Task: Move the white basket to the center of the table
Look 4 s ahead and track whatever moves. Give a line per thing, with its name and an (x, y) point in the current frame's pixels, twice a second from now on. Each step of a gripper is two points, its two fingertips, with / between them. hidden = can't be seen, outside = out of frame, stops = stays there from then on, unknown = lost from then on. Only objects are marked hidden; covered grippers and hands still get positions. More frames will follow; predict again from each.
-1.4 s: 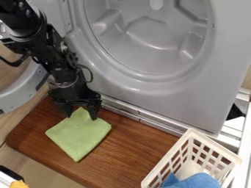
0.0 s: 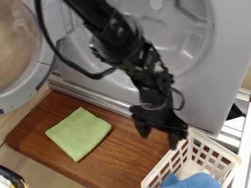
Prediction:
white plastic basket: (191, 173) (191, 172) (191, 172) (187, 169) (162, 156) (133, 141) (116, 134) (115, 136) (115, 138)
blue cloth: (191, 186) (191, 186) (194, 184) (189, 182) (164, 169) (135, 152) (117, 144) (117, 146) (116, 148)
black robot gripper: (144, 137)/(173, 149) (158, 150)/(179, 159) (163, 155)/(175, 161) (163, 153)/(171, 157) (141, 139)/(149, 144) (115, 123)/(122, 128) (96, 116)/(105, 121) (90, 122)/(105, 128) (84, 129)/(105, 136)

